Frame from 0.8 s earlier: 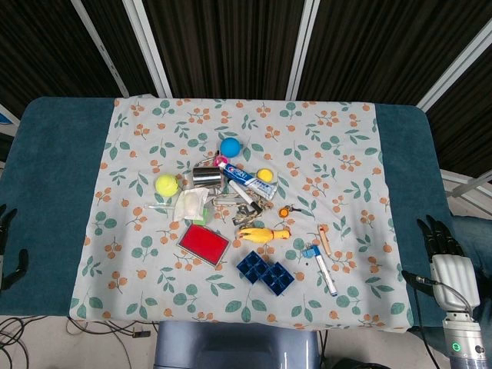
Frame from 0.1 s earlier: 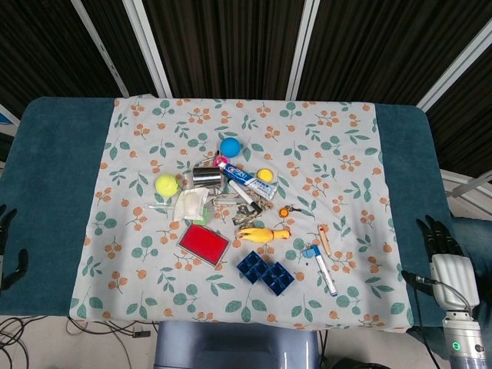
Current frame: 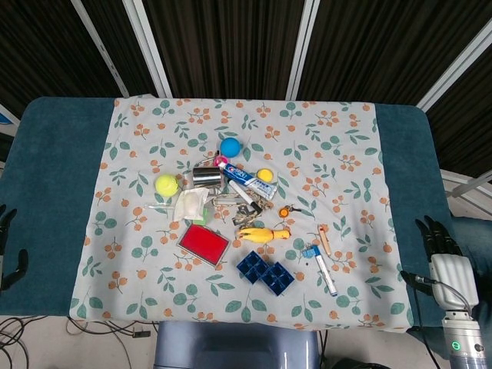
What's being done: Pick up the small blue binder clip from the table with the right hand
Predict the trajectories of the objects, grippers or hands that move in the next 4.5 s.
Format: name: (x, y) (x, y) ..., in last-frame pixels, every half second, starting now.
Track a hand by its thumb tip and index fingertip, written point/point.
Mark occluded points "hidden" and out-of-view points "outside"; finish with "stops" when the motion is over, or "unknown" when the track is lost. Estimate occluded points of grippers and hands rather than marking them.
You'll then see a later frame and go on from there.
small blue binder clip: (308, 252) (308, 252) (308, 252) (308, 252) (308, 252) (308, 252) (308, 251) (307, 250) (304, 233) (303, 211)
right robot hand: (401, 272)/(416, 220) (381, 271)/(384, 226) (334, 243)/(329, 218) (312, 249)/(308, 231) (305, 253)/(303, 241) (306, 253)/(306, 245) (305, 251)/(306, 246) (303, 250)/(305, 246) (301, 236)/(304, 231) (303, 214)/(306, 211)

